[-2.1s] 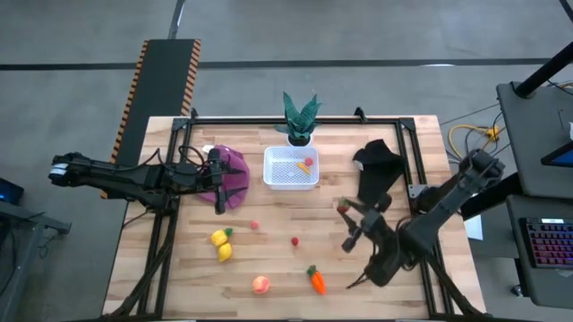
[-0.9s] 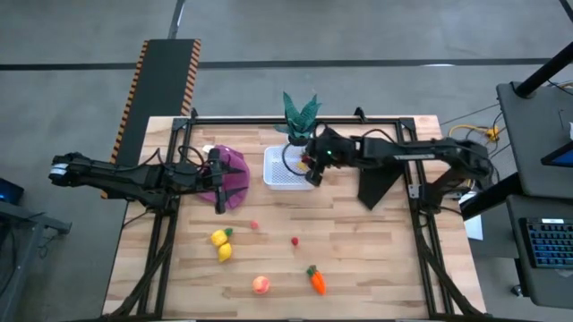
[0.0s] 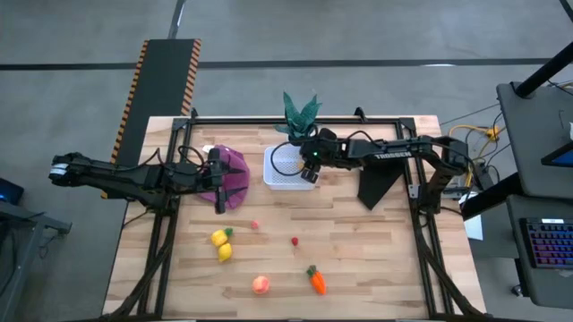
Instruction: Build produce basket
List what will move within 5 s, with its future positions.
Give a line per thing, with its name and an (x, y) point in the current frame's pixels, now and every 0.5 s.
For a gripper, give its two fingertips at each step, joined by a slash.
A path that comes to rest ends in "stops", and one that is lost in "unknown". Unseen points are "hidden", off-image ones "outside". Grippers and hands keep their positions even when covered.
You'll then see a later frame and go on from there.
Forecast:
robot's right gripper: (304, 158)/(308, 151) (301, 165)/(305, 156) (309, 223)/(309, 210) (303, 248)/(305, 233) (293, 250)/(296, 232) (291, 249)/(294, 232) (293, 245)/(295, 233) (293, 243)/(294, 236) (293, 242)/(293, 237) (288, 217)/(289, 211) (301, 177)/(302, 172)

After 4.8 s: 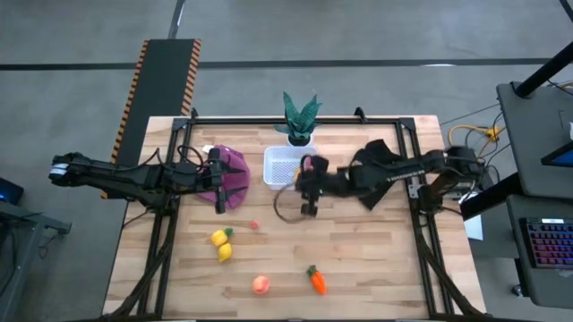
robot's right gripper: (296, 188)/(297, 182) (304, 174)/(305, 170) (303, 176)/(306, 167) (308, 196)/(312, 186) (330, 254)/(335, 240) (317, 272)/(326, 251) (312, 264)/(322, 243) (307, 276)/(321, 258) (309, 279)/(324, 265) (312, 287)/(325, 273) (310, 288)/(321, 273)

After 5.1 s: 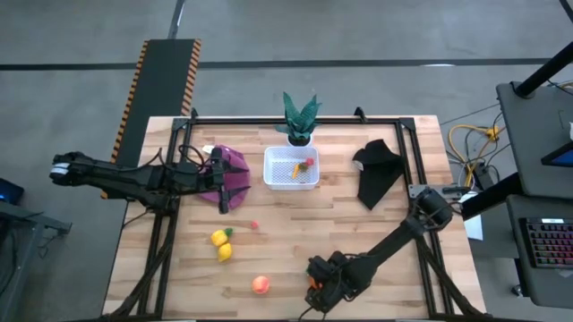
orange toy carrot: (315, 280) (313, 279) (313, 278) hidden hidden hidden hidden hidden hidden hidden (304, 175)
small yellow toy corn: (295, 171) (295, 171) (295, 171) (295, 171) (295, 171) (295, 171) (295, 171) hidden hidden (277, 174) (277, 174)
robot's right gripper: (309, 287)/(319, 271) (308, 285)/(318, 269) (312, 284)/(318, 273) (311, 284)/(316, 276) (297, 267)/(302, 259) (291, 219)/(296, 212) (296, 173)/(301, 166) (298, 160)/(303, 154) (300, 161)/(307, 153) (285, 175)/(292, 163) (307, 231)/(304, 217)

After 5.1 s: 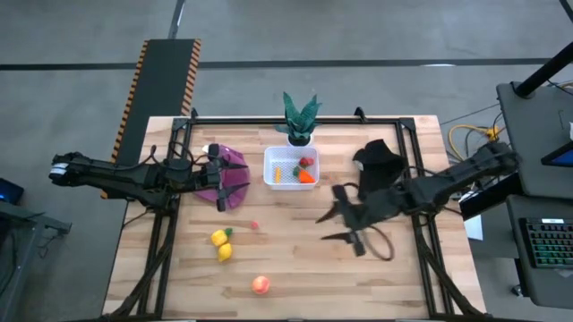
small pink toy fruit: (254, 224) (254, 224) (254, 224) (254, 224) (254, 224) (254, 224) hidden hidden hidden hidden (283, 185)
robot's left gripper: (247, 167)/(249, 181) (247, 166)/(249, 181) (246, 163)/(249, 177) (253, 161)/(257, 180) (253, 184)/(256, 205) (251, 211)/(254, 230) (253, 216)/(257, 235) (255, 218)/(258, 233) (256, 221)/(257, 228) (258, 222)/(258, 224) (281, 199)/(281, 201)
robot's right gripper: (318, 234)/(314, 220) (329, 198)/(329, 191) (347, 189)/(347, 189) stops

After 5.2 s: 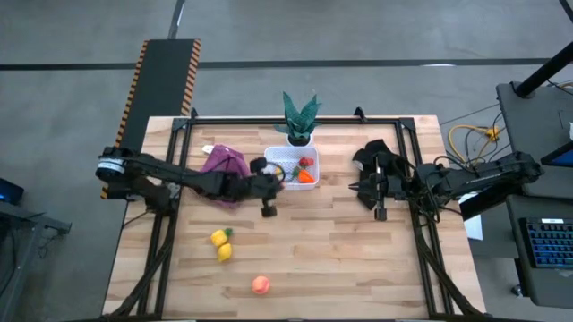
small pink toy fruit: (283, 185) hidden hidden hidden (290, 161) stops
robot's left gripper: (283, 183)/(283, 185) (278, 161)/(279, 162) (276, 155)/(278, 157) (277, 152)/(278, 154) (276, 150)/(281, 160) (272, 169)/(276, 183) (233, 197)/(240, 208) (230, 218)/(235, 229) (223, 226)/(230, 236) (222, 230)/(229, 240) (224, 241)/(233, 251)

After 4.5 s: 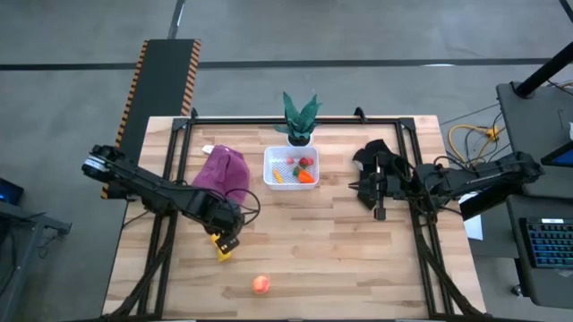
robot's left gripper: (222, 230)/(229, 240) (224, 241)/(233, 251) (219, 234)/(226, 245) (223, 234)/(232, 246) (224, 245)/(236, 256) (222, 246)/(235, 257) (220, 248)/(233, 258) (220, 246)/(233, 256) (222, 249)/(235, 260) (223, 251)/(231, 258) (236, 251)/(243, 259)

